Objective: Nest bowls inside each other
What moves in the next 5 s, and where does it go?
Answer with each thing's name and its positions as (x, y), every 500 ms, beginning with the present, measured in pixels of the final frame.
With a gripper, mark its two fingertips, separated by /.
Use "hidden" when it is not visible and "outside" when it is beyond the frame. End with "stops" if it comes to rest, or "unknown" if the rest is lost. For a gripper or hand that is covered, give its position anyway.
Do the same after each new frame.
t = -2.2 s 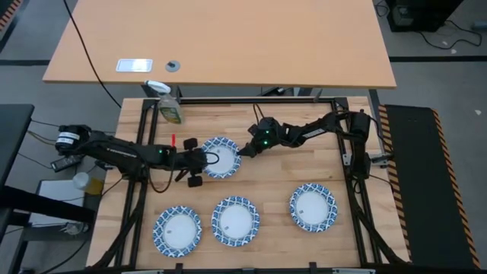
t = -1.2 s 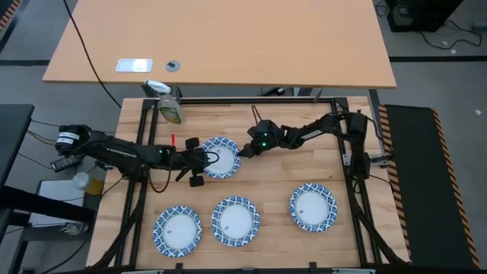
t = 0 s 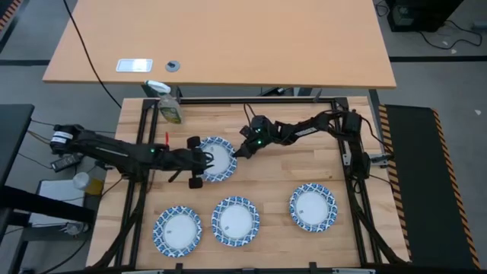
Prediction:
blue patterned paper bowl: (216, 158) (225, 156) (249, 155) (263, 161) (269, 160) (271, 159) (272, 159) (272, 159) (271, 165) (269, 169) (267, 171)
robot's left gripper: (214, 160)/(214, 165) (211, 159)/(212, 165) (211, 159)/(211, 165) (211, 159)/(211, 165) (219, 163)/(219, 168) (229, 163)/(230, 168) (229, 162)/(229, 167) (229, 162)/(229, 167) (222, 158)/(222, 163) (219, 154)/(219, 159) (218, 154)/(219, 159)
robot's right gripper: (233, 155)/(234, 155) (239, 152)/(240, 152) (259, 146)/(259, 145) (276, 149)/(276, 148) (287, 155)/(289, 153) (287, 150)/(294, 148) (283, 152)/(287, 150) (283, 152)/(286, 151) (282, 157)/(284, 155) stops

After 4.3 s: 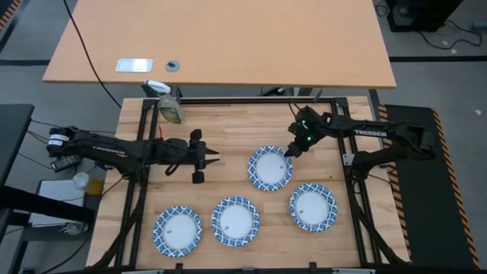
blue patterned paper bowl: (270, 168) (268, 170) (266, 172) (267, 173) (267, 175) (268, 176) (270, 176) (272, 176) (277, 179) (298, 193) (314, 204)
robot's right gripper: (284, 156)/(286, 155) (283, 158)/(284, 157) (282, 157)/(282, 157) (285, 157)/(285, 157) (285, 163)/(287, 161) (283, 164)/(288, 159) (282, 170)/(287, 164) (283, 168)/(284, 166) (282, 167)/(283, 166) (306, 184)/(306, 183) (318, 191)/(318, 189)

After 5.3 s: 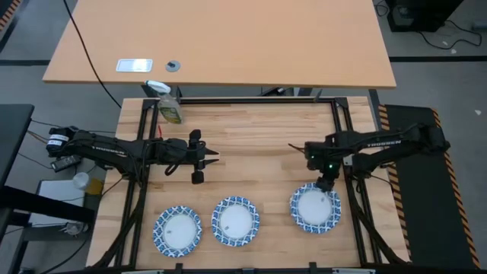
blue patterned paper bowl: (235, 221) (235, 221) (235, 221) (235, 221) (237, 220) (241, 215) (251, 211) (283, 208) (313, 204) (311, 209) (311, 209)
robot's left gripper: (218, 154)/(219, 159) (218, 154)/(219, 159) (214, 165)/(213, 170) (206, 186)/(205, 191) (205, 187)/(204, 193) (204, 190)/(202, 195) (203, 191)/(202, 196) (206, 188)/(205, 193) (209, 186)/(208, 192) stops
robot's right gripper: (323, 193)/(325, 188) (304, 176)/(307, 171) (258, 191)/(261, 185) (245, 202)/(248, 194) (246, 208)/(248, 199) (248, 202)/(249, 199) (257, 193)/(257, 190) (291, 191)/(291, 189) (318, 188)/(319, 185) (325, 190)/(328, 184) (280, 178)/(283, 171)

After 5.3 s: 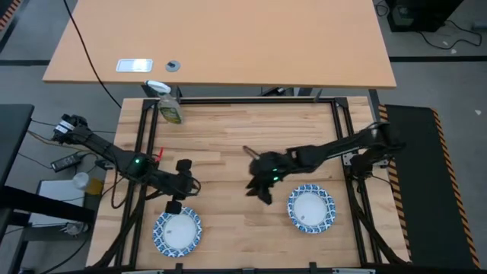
blue patterned paper bowl: (311, 209) (311, 209) (311, 209) (311, 209) (311, 209) (311, 209) (311, 209) (311, 209) (306, 211) (298, 215) (298, 215)
blue patterned paper bowl: (311, 209) (311, 209) (311, 209) (311, 209) (311, 209) (311, 209) (311, 209) (311, 209) (306, 211) (298, 215) (298, 215)
blue patterned paper bowl: (177, 231) (177, 231) (177, 230) (190, 227) (203, 225) (222, 218) (262, 204) (295, 204) (308, 208) (301, 214) (301, 214)
blue patterned paper bowl: (311, 209) (311, 209) (311, 209) (311, 209) (311, 209) (311, 209) (311, 209) (311, 209) (306, 211) (298, 215) (298, 215)
robot's left gripper: (198, 189)/(197, 195) (176, 199)/(175, 209) (173, 200)/(174, 211) (176, 208)/(176, 213) (182, 206)/(182, 208) (220, 196)/(219, 198) (256, 178)/(256, 180) (292, 178)/(291, 180) (304, 186)/(304, 188) (304, 184)/(302, 194) (282, 190)/(280, 199)
robot's right gripper: (247, 194)/(247, 188) (228, 203)/(227, 195) (228, 201)/(227, 194) (233, 196)/(232, 188) (248, 170)/(249, 162) (276, 140)/(278, 132) (292, 126)/(295, 119) (299, 110)/(303, 103) (301, 102)/(305, 96) (301, 103)/(305, 97) (308, 128)/(312, 122)

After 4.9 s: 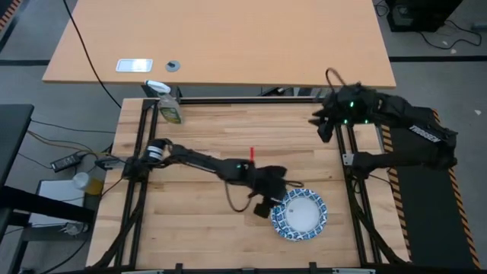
blue patterned paper bowl: (298, 215) (298, 215) (297, 215) (292, 215) (290, 215) (291, 215) (305, 206) stops
blue patterned paper bowl: (298, 215) (298, 215) (297, 215) (292, 215) (290, 215) (291, 215) (305, 206) stops
blue patterned paper bowl: (301, 214) (301, 214) (300, 214) (293, 215) (290, 215) (291, 215) (305, 206) stops
blue patterned paper bowl: (298, 215) (298, 215) (297, 215) (292, 215) (290, 215) (291, 215) (305, 206) stops
robot's left gripper: (287, 193)/(284, 203) (261, 197)/(258, 205) (257, 210)/(254, 217) (264, 204)/(262, 212) (262, 203)/(260, 210) (259, 201)/(258, 209) (248, 186)/(247, 195) (226, 167)/(227, 175) (207, 156)/(208, 162) (197, 158)/(197, 163) (190, 163)/(190, 168)
robot's right gripper: (309, 121)/(312, 114) (317, 179)/(319, 173) (336, 217)/(338, 210) (324, 219)/(325, 212) (299, 215)/(300, 208) (294, 219)/(294, 212) (285, 203)/(286, 196) (290, 167)/(290, 161) (310, 145)/(311, 139) (315, 139)/(316, 134) (317, 138)/(318, 133)

